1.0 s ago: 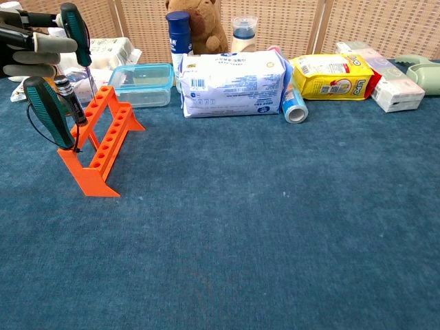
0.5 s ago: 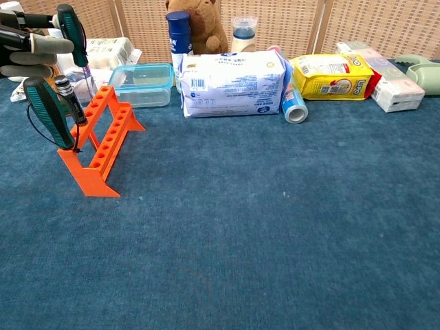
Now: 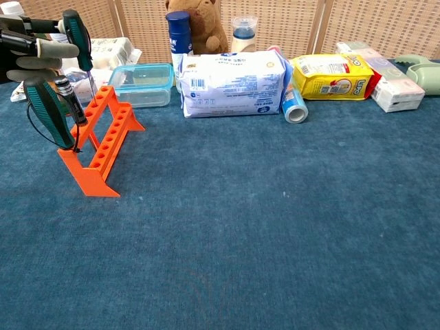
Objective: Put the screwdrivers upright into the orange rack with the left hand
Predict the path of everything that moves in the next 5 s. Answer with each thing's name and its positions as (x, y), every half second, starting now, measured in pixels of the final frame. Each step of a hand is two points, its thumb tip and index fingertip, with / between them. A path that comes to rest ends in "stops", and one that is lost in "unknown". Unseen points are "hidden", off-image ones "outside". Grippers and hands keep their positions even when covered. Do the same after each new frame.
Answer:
small green and black screwdriver: (80, 45) (83, 55) (85, 63) (85, 63) (86, 62) (85, 64) (81, 64) (77, 52) (76, 54) (80, 61) (80, 65)
left robot hand: (78, 52)/(71, 27) (81, 61)/(75, 37) (83, 67)/(77, 45) (84, 67)/(77, 45) (83, 67)/(77, 43) (84, 68)/(76, 45) (79, 69)/(71, 45) (74, 59)/(69, 37) (74, 60)/(68, 40) (76, 66)/(72, 46) (75, 69)/(74, 48)

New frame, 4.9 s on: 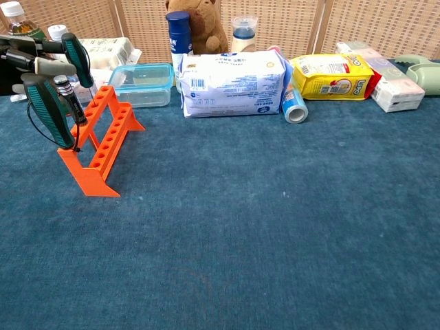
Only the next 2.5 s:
small green and black screwdriver: (80, 65) (83, 68) (87, 85) (84, 88) stops
left robot hand: (76, 69)/(73, 48) (73, 66)/(77, 46) (70, 60)/(88, 41) (37, 40)/(56, 34) (10, 24)/(31, 30) outside

